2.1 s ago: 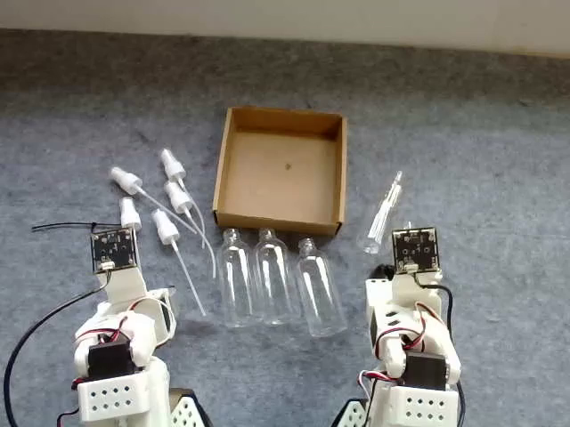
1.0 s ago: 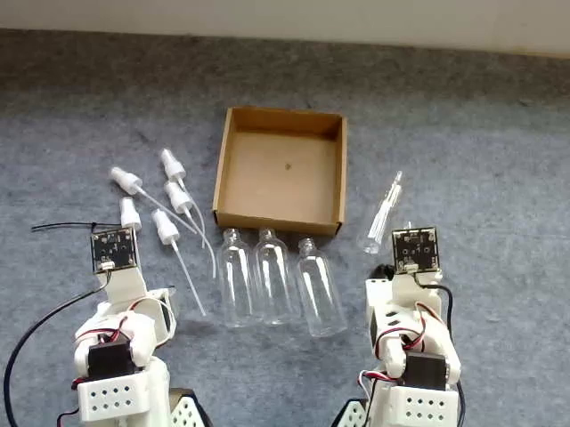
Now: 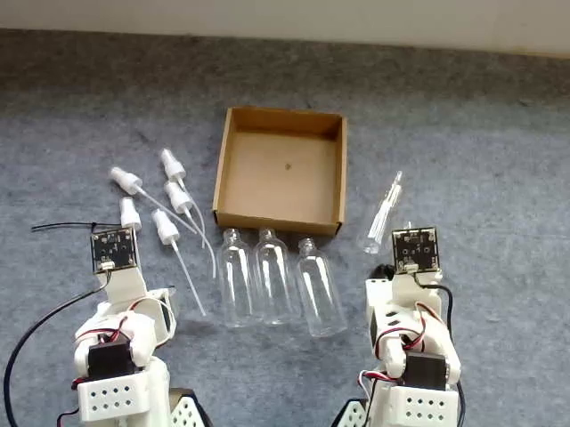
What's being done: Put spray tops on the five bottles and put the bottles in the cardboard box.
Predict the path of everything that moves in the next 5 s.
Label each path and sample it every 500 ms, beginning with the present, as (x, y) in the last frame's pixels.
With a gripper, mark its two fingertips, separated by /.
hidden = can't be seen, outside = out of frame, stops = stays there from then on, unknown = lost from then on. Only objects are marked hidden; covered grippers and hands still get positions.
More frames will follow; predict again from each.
clear plastic bottle: (379, 214) (379, 214) (379, 214) (379, 214) (379, 214) (379, 214) (384, 215) (395, 216) (407, 225) (407, 256) (415, 260)
clear plastic bottle: (419, 271) (419, 271) (419, 271) (419, 271) (419, 271) (419, 271) (422, 272) (428, 273) hidden (444, 278) (444, 278)
left gripper: (125, 283)/(135, 282) (126, 283)/(137, 282) (127, 283)/(138, 283) (125, 284)/(136, 286) (125, 284)/(135, 286) (125, 284)/(135, 286) (125, 284)/(135, 286) (120, 280)/(131, 283) (92, 252)/(109, 255) (64, 193)/(95, 197) (89, 202)/(127, 206)
right gripper: (386, 265)/(397, 265) (386, 265)/(397, 265) (391, 262)/(402, 262) (399, 249)/(413, 249) (375, 217)/(410, 213) (360, 198)/(408, 194) (368, 206)/(412, 203) (376, 213)/(416, 206) (385, 214)/(424, 203) (383, 250)/(424, 234) (390, 249)/(431, 233)

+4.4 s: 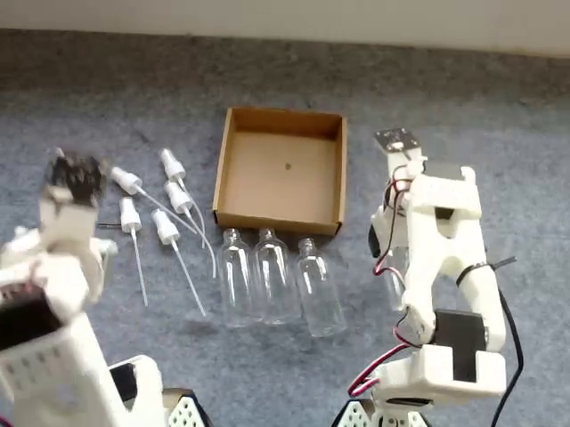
clear plastic bottle: (405, 255) (414, 259) (422, 263) (422, 263) (422, 263) (420, 263) (378, 246) (309, 218) (277, 249) (284, 246) (284, 246)
white spray top with tube: (134, 238) (134, 238) (134, 238) (134, 238) (125, 241) (108, 216) (118, 183) (148, 145) (227, 117) (265, 109) (286, 122)
left gripper: (59, 191)/(89, 196) (84, 201)/(121, 204) (109, 210)/(152, 213) (106, 216)/(144, 214) (116, 219)/(135, 218) (99, 191)/(118, 190) (106, 147)/(132, 148) (130, 93)/(167, 96) (216, 63)/(256, 71) (256, 55)/(295, 64) (280, 68)/(320, 81)
right gripper: (381, 250)/(423, 234) (389, 249)/(430, 234) (396, 248)/(436, 233) (396, 248)/(436, 233) (396, 248)/(436, 233) (392, 249)/(433, 233) (348, 228)/(392, 211) (277, 194)/(325, 173) (247, 228)/(282, 198) (251, 223)/(290, 197) (250, 224)/(290, 197)

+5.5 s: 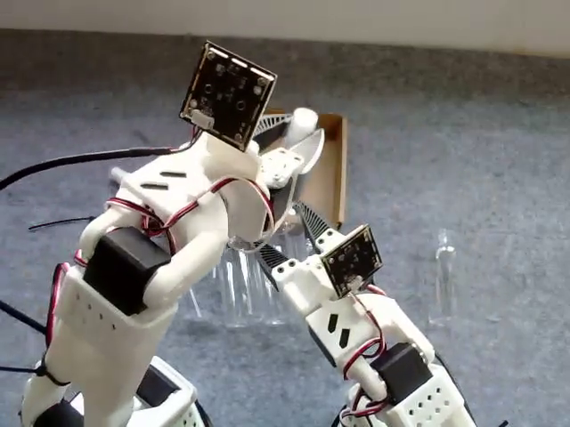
white spray top with tube: (290, 160) (277, 193) (279, 194) (281, 194) (280, 201) stops
left gripper: (292, 117)/(322, 131) (262, 152)/(297, 164) (247, 136)/(300, 158) (201, 107)/(253, 117) (237, 122)/(286, 141) (232, 109)/(283, 131) (234, 122)/(285, 146) (237, 128)/(288, 151) (246, 113)/(294, 129) (230, 128)/(278, 151) (161, 112)/(216, 130)

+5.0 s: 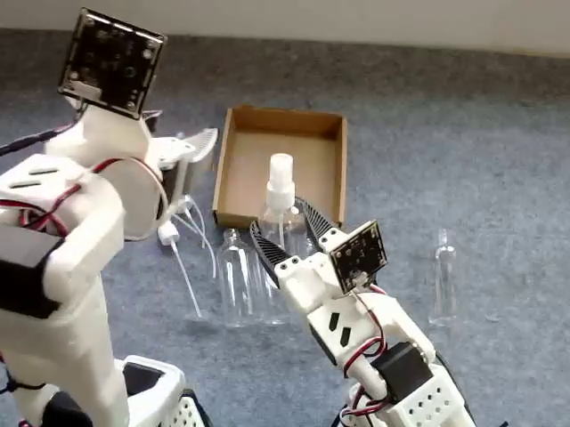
clear plastic bottle: (286, 239) (276, 197) (266, 154) (256, 112) (253, 112) (272, 109) (388, 158) (491, 231) (512, 263) stops
white spray top with tube: (281, 202) (273, 159) (265, 117) (256, 74) (253, 76) (271, 70) (383, 117) (485, 196) (505, 232) (503, 237) (504, 237)
left gripper: (161, 112)/(216, 130) (138, 144)/(191, 155) (114, 175)/(165, 180) (91, 206)/(139, 206) (96, 208)/(144, 210) (98, 208)/(146, 212) (100, 210)/(148, 214) (106, 211)/(154, 216) stops
right gripper: (253, 222)/(296, 197) (247, 178)/(289, 159) (241, 134)/(282, 120) (235, 90)/(275, 82) (232, 92)/(271, 84) (247, 86)/(292, 77) (361, 139)/(408, 127) (467, 222)/(508, 211) (489, 259)/(529, 248) (488, 261)/(528, 250) (488, 255)/(529, 244)

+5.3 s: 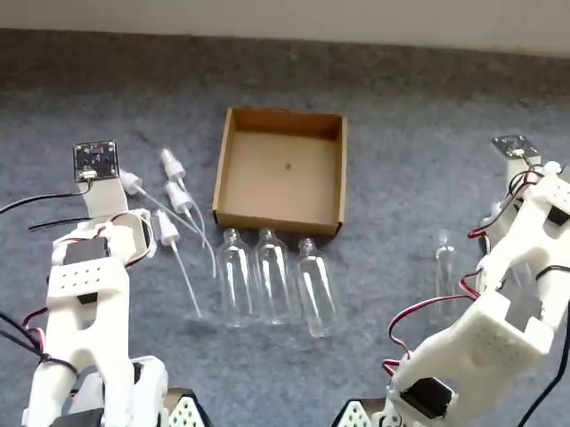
clear plastic bottle: (512, 266) (510, 269) (513, 269) (512, 269) (512, 270) (513, 270) (525, 257) (539, 222) (493, 182) (352, 143) (259, 124)
white spray top with tube: (504, 238) (500, 242) (505, 241) (503, 242) (501, 244) (501, 244) (518, 226) (545, 182) (496, 125) (350, 95) (248, 87)
right gripper: (488, 251)/(529, 241) (490, 260)/(529, 250) (494, 259)/(533, 247) (493, 261)/(532, 250) (492, 263)/(530, 254) (491, 263)/(531, 258) (502, 241)/(542, 239) (522, 196)/(562, 196) (467, 149)/(520, 144) (326, 125)/(376, 114) (234, 116)/(274, 96)

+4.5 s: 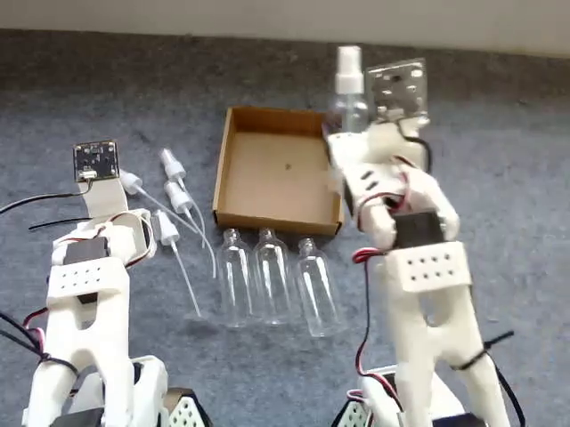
clear plastic bottle: (352, 143) (259, 124) (244, 110) (251, 118) (249, 125) (248, 124) (255, 122) (255, 126) (255, 129) (253, 134) (252, 135)
white spray top with tube: (350, 95) (248, 87) (235, 77) (245, 85) (243, 95) (242, 94) (249, 92) (251, 96) (252, 101) (250, 107) (249, 108)
right gripper: (326, 125)/(376, 114) (234, 116)/(274, 96) (219, 97)/(256, 81) (230, 103)/(266, 91) (228, 111)/(263, 97) (228, 110)/(261, 96) (234, 109)/(269, 93) (235, 113)/(269, 99) (236, 117)/(270, 105) (233, 125)/(269, 111) (230, 128)/(268, 112)

